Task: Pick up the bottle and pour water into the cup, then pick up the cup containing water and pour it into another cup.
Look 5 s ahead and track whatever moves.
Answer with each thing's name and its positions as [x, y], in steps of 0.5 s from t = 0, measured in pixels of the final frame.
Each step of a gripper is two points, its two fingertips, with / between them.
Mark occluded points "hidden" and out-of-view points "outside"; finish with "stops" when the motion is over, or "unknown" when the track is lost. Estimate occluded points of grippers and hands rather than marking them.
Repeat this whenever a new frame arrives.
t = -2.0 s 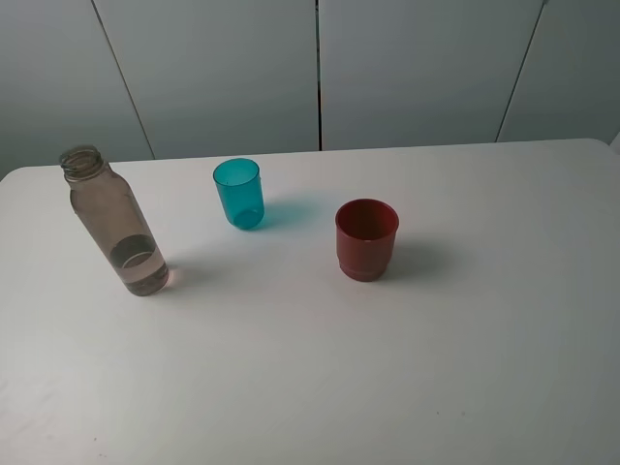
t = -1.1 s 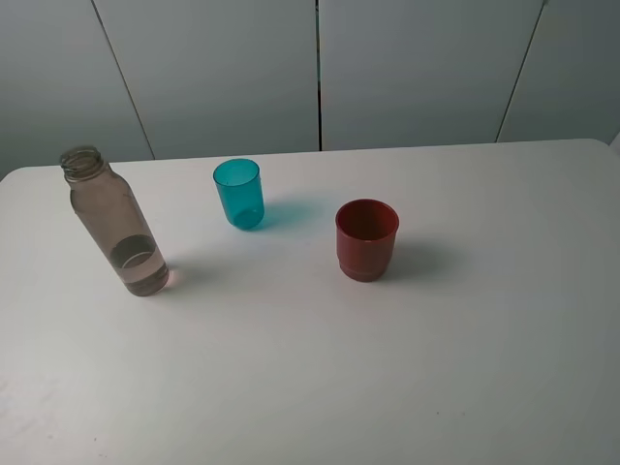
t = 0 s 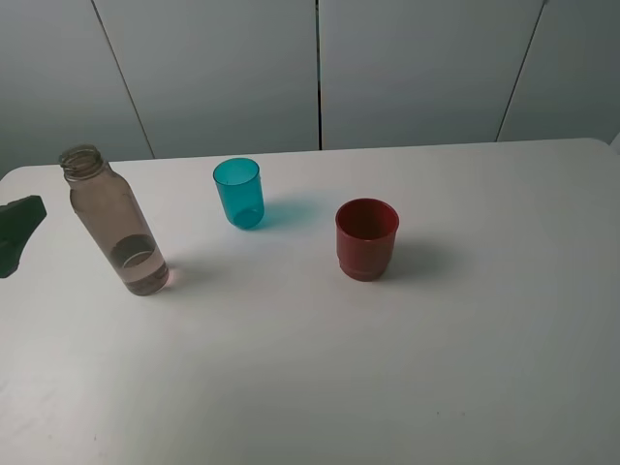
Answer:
translucent brown bottle: [115, 223] [115, 223] [115, 223] [115, 223] [116, 222] [120, 218] [125, 217] [125, 215] [124, 199] [122, 167] [122, 167]
black robot gripper: [44, 203]/[0, 208] [76, 209]/[9, 209] [101, 214]/[31, 202] [127, 214]/[61, 203] [159, 212]/[95, 200] [168, 226]/[108, 209] [166, 225]/[113, 210] [166, 224]/[113, 209] [164, 211]/[111, 193] [156, 185]/[111, 155] [151, 188]/[115, 149]

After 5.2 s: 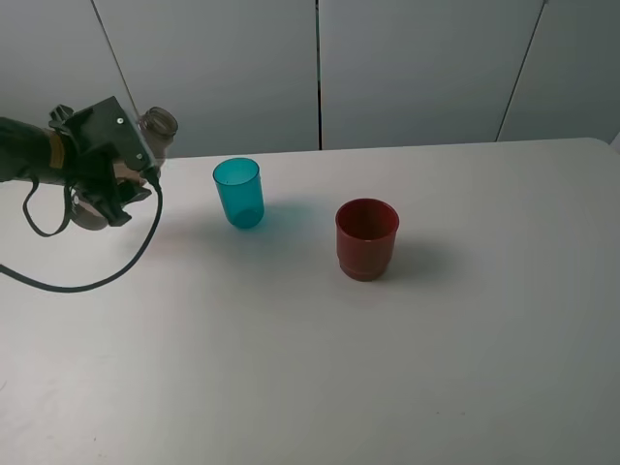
translucent brown bottle: [122, 171] [133, 167] [138, 162] [138, 153] [144, 144] [145, 140] [146, 135] [147, 132] [148, 131] [152, 126] [155, 123]
black robot gripper: [150, 193]/[116, 151] [155, 189]/[130, 145] [155, 184]/[137, 137] [150, 177]/[138, 129] [155, 169]/[146, 122] [154, 165]/[149, 117] [153, 161]/[151, 113] [152, 157]/[154, 110] [151, 156]/[158, 109] [153, 152]/[164, 105] [153, 149]/[169, 101]

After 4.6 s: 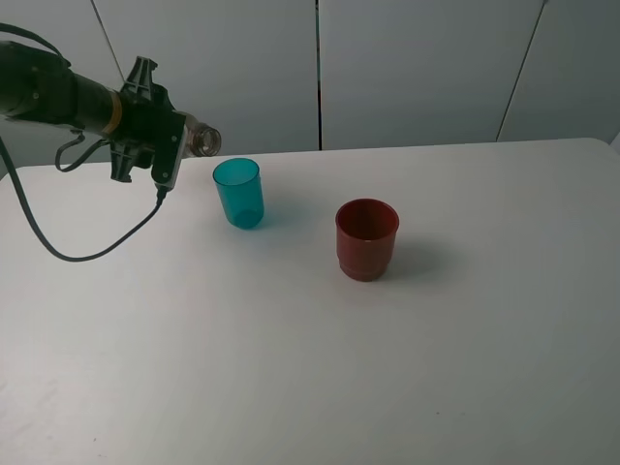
translucent brown bottle: [154, 124] [155, 122] [155, 110] [155, 109] [158, 111] [163, 113] [169, 107] [171, 101] stops
black robot gripper: [154, 150]/[166, 103] [153, 148]/[169, 101] [153, 137]/[170, 86] [152, 136]/[172, 85] [155, 137]/[175, 89] [158, 138]/[181, 93] [162, 131]/[188, 91] [164, 125]/[191, 86] [161, 123]/[192, 88] stops

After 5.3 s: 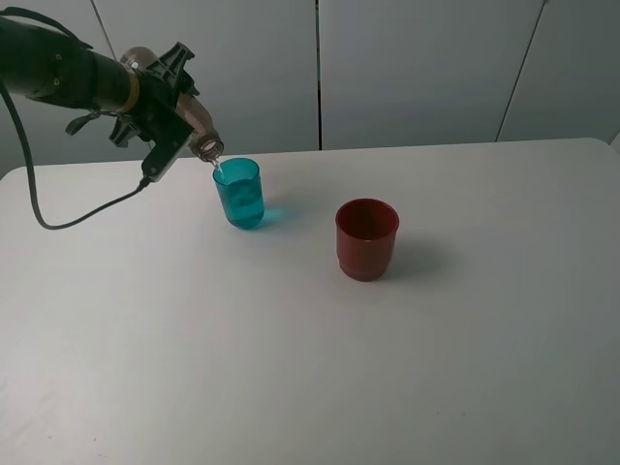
translucent brown bottle: [172, 102] [176, 104] [180, 105] [187, 106] [191, 98] [188, 115] [132, 128] [102, 136] [102, 154] [99, 168] [99, 171]
black robot gripper: [159, 121]/[198, 92] [162, 121]/[203, 94] [166, 122]/[207, 95] [173, 123]/[214, 96] [191, 121]/[209, 77] [209, 142]/[177, 105] [167, 147]/[126, 119] [142, 148]/[98, 130] [140, 163]/[97, 148] [136, 175]/[97, 163] [136, 177]/[97, 166]

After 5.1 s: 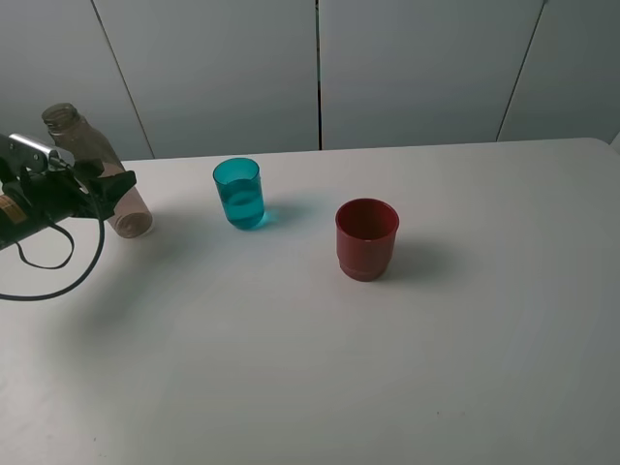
translucent brown bottle: [99, 171] [111, 167] stops
black robot gripper: [136, 177]/[97, 166] [130, 156]/[84, 138] [124, 111]/[72, 90] [155, 65]/[90, 50] [187, 19]/[107, 10] [248, 53]/[163, 37] [243, 133]/[176, 117] [228, 209]/[177, 193] [239, 208]/[189, 193] [252, 211]/[202, 193] [265, 212]/[215, 192]

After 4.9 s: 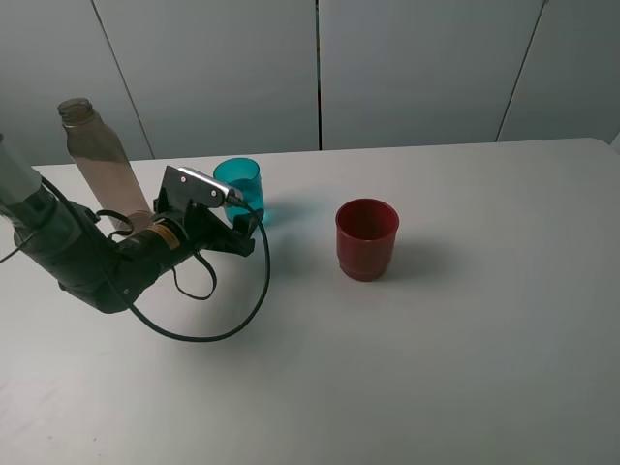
translucent teal cup: [239, 194] [243, 192] [248, 190] [250, 188] [252, 188] [254, 189] [257, 178] [276, 161] [293, 164] [310, 165] [325, 166]
black robot gripper: [263, 213]/[213, 193] [271, 209]/[222, 189] [279, 204]/[231, 186] [283, 199]/[236, 182] [283, 197]/[238, 181] [284, 199]/[241, 182] [285, 190]/[242, 173] [301, 186]/[263, 154] [309, 197]/[281, 153] [320, 199]/[300, 150] [330, 201]/[318, 146]

